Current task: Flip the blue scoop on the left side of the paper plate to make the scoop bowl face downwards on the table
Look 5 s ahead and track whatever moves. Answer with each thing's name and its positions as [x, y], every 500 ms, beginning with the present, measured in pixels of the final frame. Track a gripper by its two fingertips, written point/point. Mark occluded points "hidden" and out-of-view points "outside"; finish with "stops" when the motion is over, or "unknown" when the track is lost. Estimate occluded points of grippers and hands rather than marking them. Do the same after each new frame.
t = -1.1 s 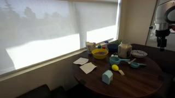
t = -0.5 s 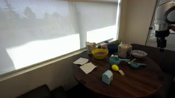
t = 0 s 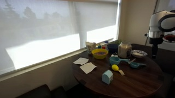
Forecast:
gripper: [155, 54]/[154, 58] [154, 56]/[152, 59] [154, 60]/[147, 60] [153, 59]/[145, 60] [153, 60]/[143, 61] [152, 63]/[141, 62] [150, 63]/[138, 61] [150, 64]/[137, 63] [148, 66]/[138, 65] [147, 66]/[139, 65] [143, 65]/[142, 65]

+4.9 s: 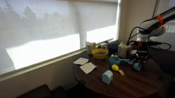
small blue scoop: [138, 66] [136, 63] [135, 62] [136, 62] [138, 63] [139, 64] [139, 65] stops
gripper: [143, 65]/[141, 65] [140, 62]/[139, 62] [135, 60]/[134, 59] [135, 61]/[135, 61] [136, 61]/[136, 61] [139, 62]/[135, 60] [142, 60]/[134, 56] [143, 58]/[135, 54] [143, 58]/[135, 54] [145, 55]/[138, 53] [150, 49]/[144, 50]

